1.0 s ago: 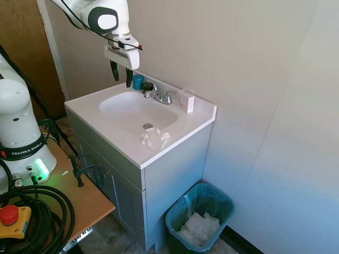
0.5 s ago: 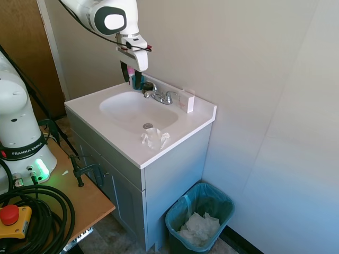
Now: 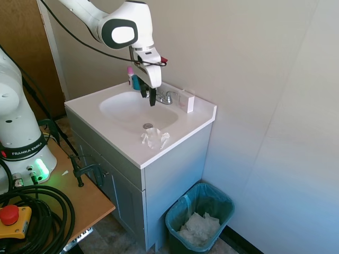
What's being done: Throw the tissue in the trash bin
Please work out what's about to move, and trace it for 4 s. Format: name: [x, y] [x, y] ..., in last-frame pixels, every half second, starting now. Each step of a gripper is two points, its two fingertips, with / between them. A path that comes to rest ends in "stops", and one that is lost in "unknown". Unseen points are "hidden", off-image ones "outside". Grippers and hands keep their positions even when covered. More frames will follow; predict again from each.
crumpled white tissue: [155, 138] [155, 138] [157, 140] [154, 136] [159, 129] [169, 120] [189, 120] [198, 143] [200, 154]
robot gripper: [144, 97]/[153, 106] [151, 125]/[157, 135] [153, 132]/[159, 144] [152, 135]/[155, 142] [159, 129]/[161, 134] [169, 120]/[170, 124] [189, 120]/[190, 123] [197, 143]/[197, 146] [199, 153]/[200, 156]

